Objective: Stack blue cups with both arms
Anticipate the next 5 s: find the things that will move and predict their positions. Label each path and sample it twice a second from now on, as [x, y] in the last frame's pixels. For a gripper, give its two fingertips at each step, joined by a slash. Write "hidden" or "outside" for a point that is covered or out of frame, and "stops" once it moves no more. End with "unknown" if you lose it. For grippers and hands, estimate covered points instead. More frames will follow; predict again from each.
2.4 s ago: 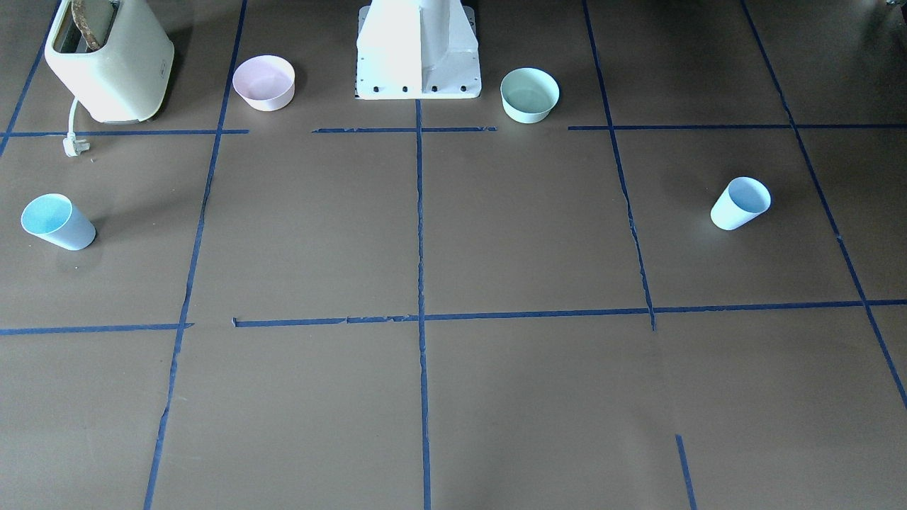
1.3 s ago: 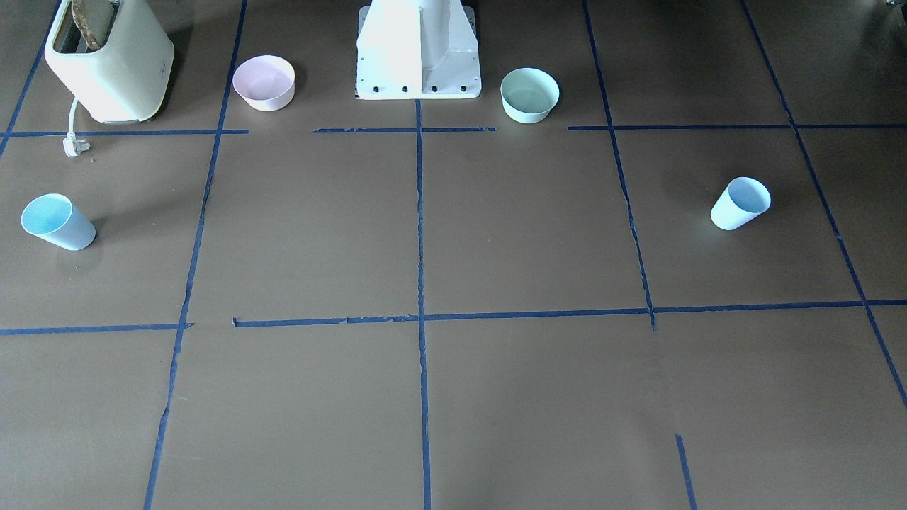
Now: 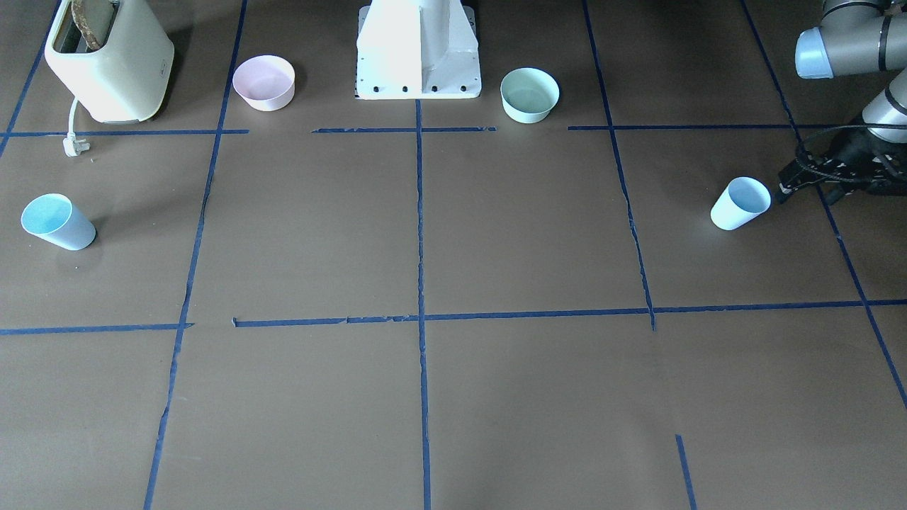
light blue cup: [740, 203] [738, 202] [736, 202] [734, 201] [638, 205] [536, 210] [480, 210] [445, 209] [417, 208] stops
robot's left gripper: [825, 204]/[779, 202] [793, 205]/[748, 203] [770, 208]/[743, 207] [749, 207]/[747, 207] [703, 219]/[701, 219] [563, 223]/[561, 223] [456, 212]/[454, 212] [437, 213]/[435, 213] [465, 209]/[430, 204] [594, 195]/[541, 183] [798, 192]/[739, 176]

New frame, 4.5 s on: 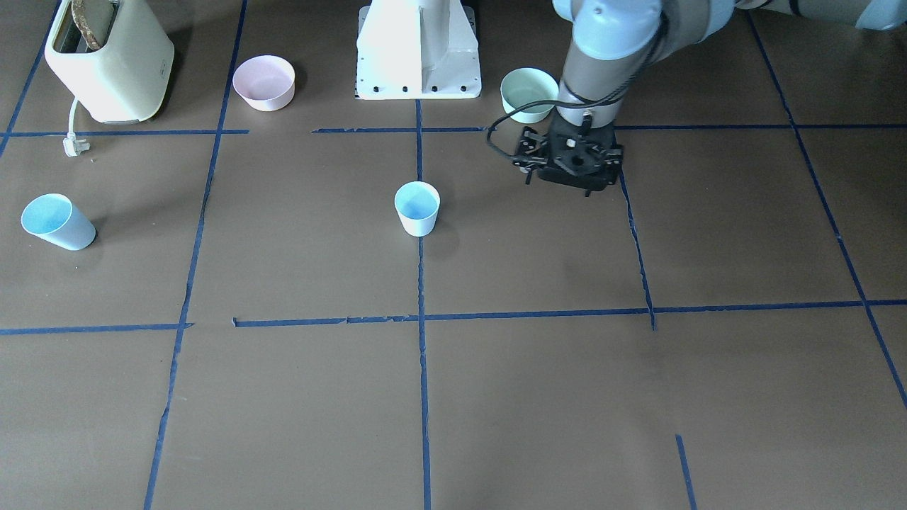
light blue cup: [58, 222] [58, 222] [58, 222] [58, 222] [58, 222] [59, 222] [60, 222] [62, 221] [133, 211] [228, 198] [323, 184]
robot's left gripper: [582, 195]/[529, 183] [782, 193]/[724, 178] outside/[884, 137] outside stops
robot's right gripper: outside outside outside outside outside [36, 215]/outside [54, 222]/[3, 231] [48, 228]/[40, 230] [77, 228]/[75, 229] [199, 230]/[198, 231] [306, 192]/[305, 191]

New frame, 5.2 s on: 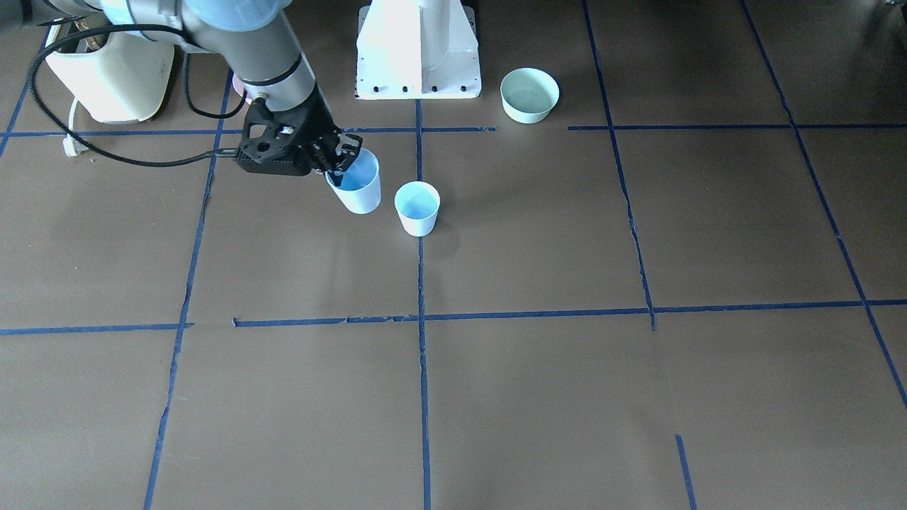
light blue cup: [354, 180] [392, 182] [417, 188] [417, 203] stops
robot's right gripper: [337, 181]/[335, 181] [393, 176]/[391, 176] [397, 181]/[395, 181] [413, 181]/[372, 177] [300, 225]/[243, 227] [74, 235]/[9, 250] outside outside stops

